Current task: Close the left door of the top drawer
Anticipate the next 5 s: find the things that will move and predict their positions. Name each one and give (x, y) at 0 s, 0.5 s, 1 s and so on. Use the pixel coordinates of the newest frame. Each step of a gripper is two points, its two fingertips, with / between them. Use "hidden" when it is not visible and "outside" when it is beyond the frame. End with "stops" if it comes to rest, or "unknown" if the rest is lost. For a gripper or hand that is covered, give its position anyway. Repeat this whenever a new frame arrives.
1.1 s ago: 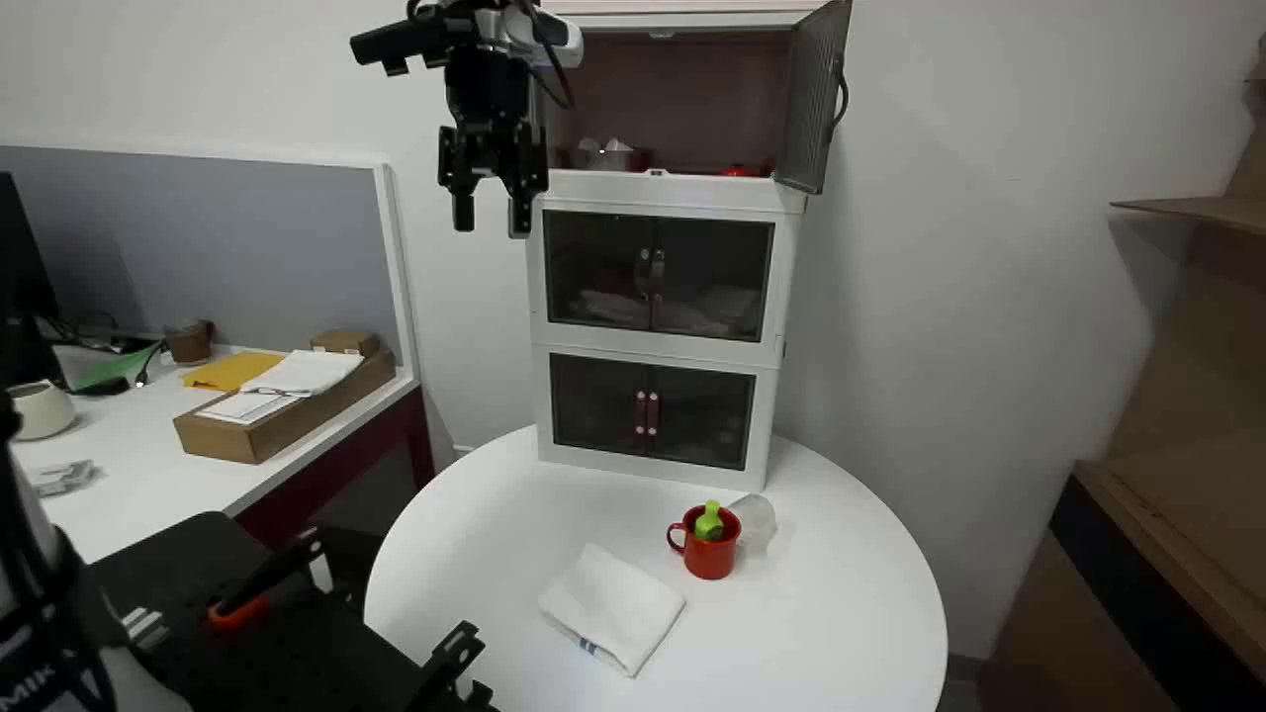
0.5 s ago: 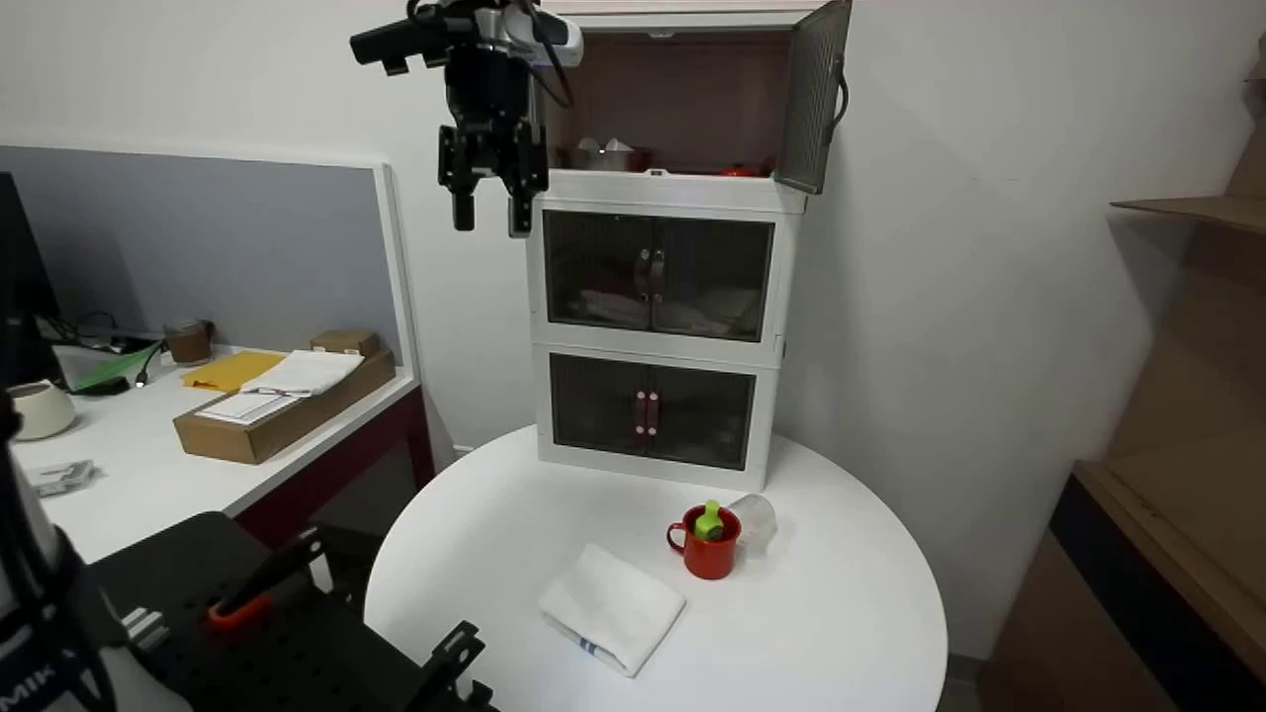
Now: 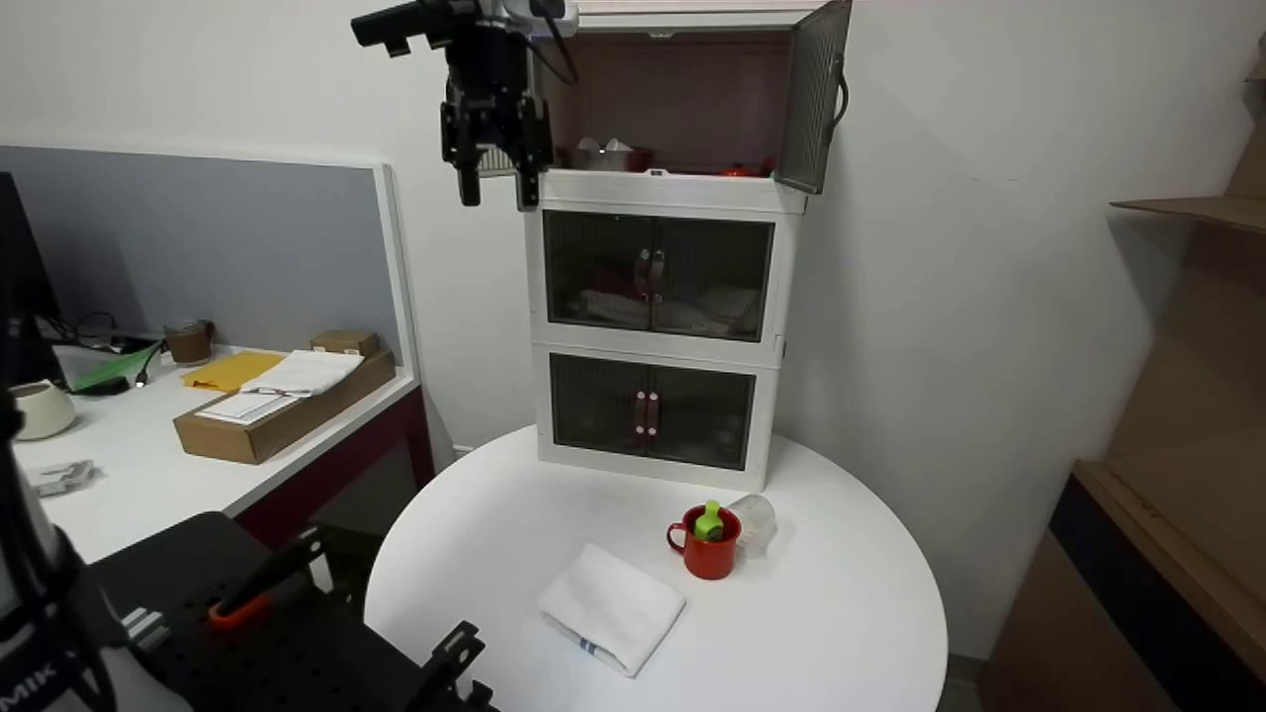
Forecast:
dark translucent ribbed cabinet door: (498, 95) (498, 95) (498, 95) (498, 95) (502, 95) (508, 95) (529, 96) (577, 100) (595, 101) stops
gripper: (528, 213)/(477, 208) (541, 122)/(481, 124) (539, 59)/(477, 62) (513, 13)/(448, 11) (497, 7)/(432, 2) (517, 40)/(461, 41) (571, 18)/(527, 42) outside/(586, 15) (636, 52)/(591, 66) (653, 92)/(599, 97) (648, 100)/(594, 99)

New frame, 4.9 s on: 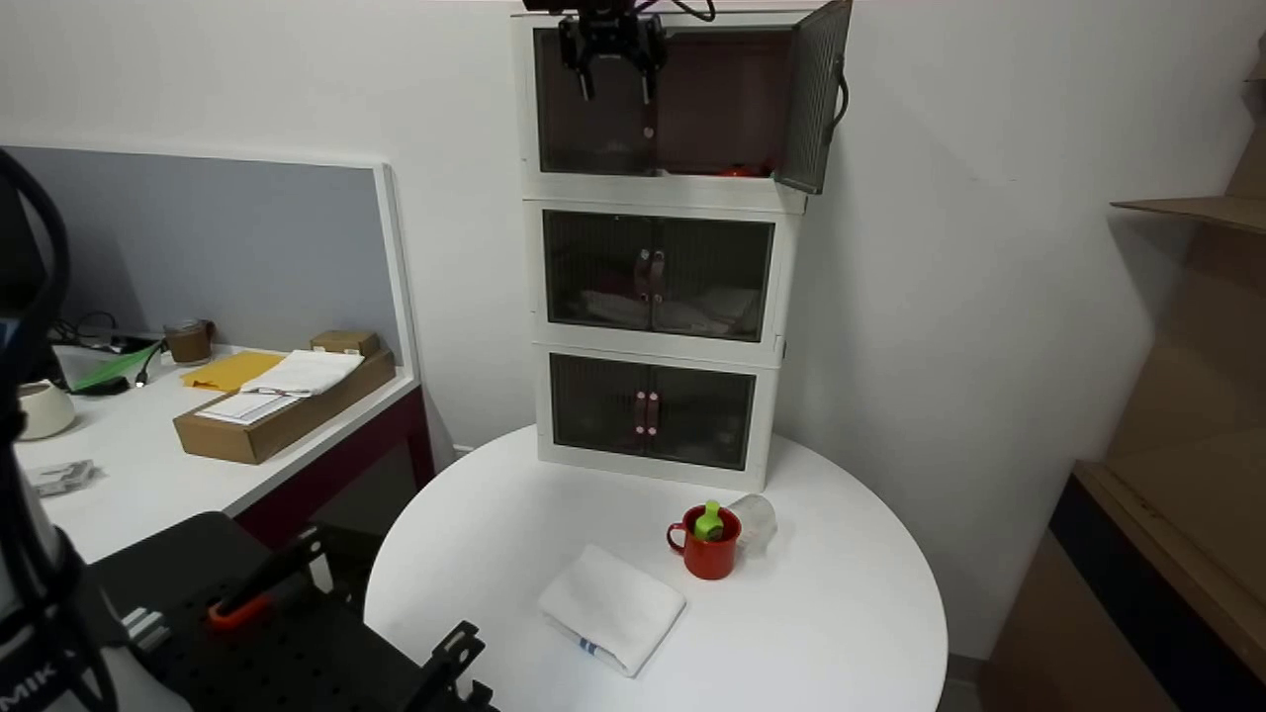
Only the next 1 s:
gripper: (648, 100)/(594, 98) (694, 89)/(637, 92) (657, 191)/(593, 188)

